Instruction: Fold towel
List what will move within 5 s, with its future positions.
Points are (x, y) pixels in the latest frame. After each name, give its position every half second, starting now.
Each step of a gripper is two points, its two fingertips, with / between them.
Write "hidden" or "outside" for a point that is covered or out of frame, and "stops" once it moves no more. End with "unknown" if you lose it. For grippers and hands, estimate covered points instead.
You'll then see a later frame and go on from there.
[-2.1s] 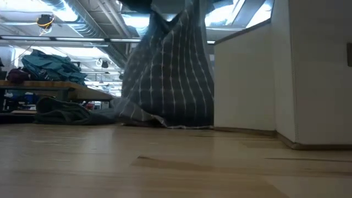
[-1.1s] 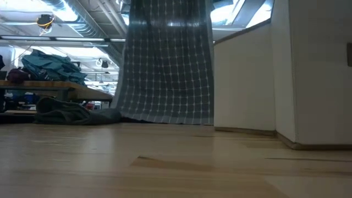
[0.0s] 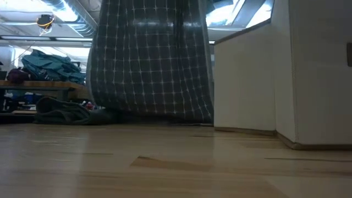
gray checked towel: (152, 61) (152, 59) (138, 55) (102, 52) (111, 58) (128, 67) (146, 75) (147, 76) (142, 74) (139, 71) (134, 69)

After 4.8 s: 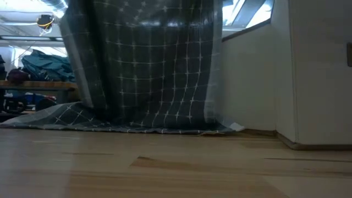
gray checked towel: (139, 70) (128, 67) (120, 66) (119, 67) (120, 80) (122, 89) (121, 100) (120, 112) (120, 117) stops
robot's left gripper: outside outside outside outside (33, 30)/(33, 30) (61, 40)/(61, 40) (70, 51)/(70, 51) (75, 55)/(77, 57) (65, 58)/(65, 58) (58, 77)/(58, 77) (34, 109)/(34, 109)
robot's right gripper: outside outside outside outside (212, 38)/(212, 38) (210, 56)/(210, 56) (208, 71)/(209, 71) (209, 73)/(209, 73) (206, 67)/(206, 68) (197, 85)/(197, 86) (207, 118)/(207, 118)

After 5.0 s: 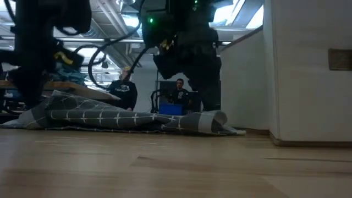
gray checked towel: (120, 118) (118, 119) (118, 119) (112, 119) (87, 119) (82, 118) (81, 118) (81, 118) (81, 118) (96, 125) (108, 128)
cream fabric storage bin: (293, 77) (290, 77) (290, 77) (290, 77) (290, 77) (290, 77) (290, 77) (287, 77) (284, 77) (289, 76) (291, 75)
robot's left gripper: (34, 109)/(34, 109) outside (56, 95)/(56, 95) (41, 127)/(41, 127) outside outside (0, 91)/(0, 91) outside (8, 119)/(8, 119) (11, 132)/(11, 132) (21, 131)/(21, 131)
robot's right gripper: (207, 118)/(207, 118) (225, 139)/(225, 139) (227, 139)/(227, 139) (227, 139)/(227, 139) (234, 137)/(234, 137) (225, 124)/(225, 124) (169, 95)/(169, 95) (175, 117)/(175, 117) (180, 130)/(180, 130) (193, 137)/(193, 137) (209, 139)/(209, 139)

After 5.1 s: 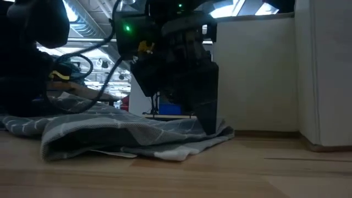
gray checked towel: (110, 129) (113, 129) (113, 129) (109, 131) (103, 140) (99, 147) (99, 146) (99, 146) (101, 148) (73, 145) (61, 144)
robot's left gripper: (23, 131)/(23, 131) (47, 98)/(47, 98) (43, 91)/(43, 91) (16, 118)/(16, 118) (26, 130)/(26, 130) (66, 119)/(66, 119) (63, 86)/(63, 86) (55, 83)/(55, 83) (79, 100)/(79, 100) (29, 138)/(29, 138) (58, 84)/(58, 84)
robot's right gripper: (208, 139)/(208, 139) (164, 90)/(164, 90) (161, 101)/(161, 101) (172, 126)/(172, 126) (183, 143)/(183, 143) (178, 144)/(178, 144) (152, 95)/(152, 95) (130, 90)/(130, 90) (124, 118)/(124, 118) (162, 133)/(162, 133) (143, 107)/(143, 107)

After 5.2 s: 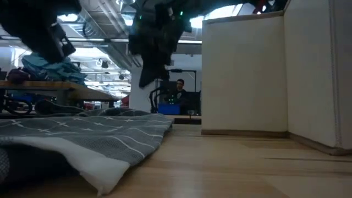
gray checked towel: (61, 144) (61, 144) (61, 144) (61, 144) (61, 144) (61, 144) (61, 144) (61, 144) (61, 143) (60, 127) (50, 96)
cream fabric storage bin: (285, 75) (285, 75) (285, 75) (285, 75) (285, 75) (283, 75) (281, 76) (278, 76) stops
robot's left gripper: (61, 61)/(61, 61) (43, 56)/(42, 56) (22, 63)/(22, 62) outside outside outside outside outside outside outside outside
robot's right gripper: (140, 90)/(140, 90) (128, 51)/(130, 58) (123, 14)/(125, 47) outside/(134, 40) outside/(106, 33) outside/(90, 12) (43, 74)/(65, 89) (38, 160)/(62, 146) outside/(13, 179) outside outside

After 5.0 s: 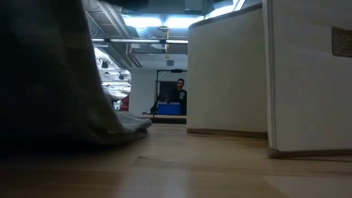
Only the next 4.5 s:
gray checked towel: (49, 93) (49, 89) (51, 88) (59, 96) (68, 104) (74, 114) (74, 115) (74, 115) (74, 116) (74, 121)
robot's left gripper: outside outside outside (2, 54)/(2, 53) (23, 85)/(24, 85) (31, 97)/(37, 95) (51, 94)/(58, 92) (70, 77)/(73, 74) (81, 77)/(81, 77) (77, 113)/(77, 113)
robot's right gripper: outside outside outside (111, 41)/(111, 42) (126, 62)/(126, 62) (129, 84)/(145, 89) (137, 87)/(153, 91) (99, 68)/(114, 78) (98, 74)/(114, 84) (121, 117)/(138, 123)

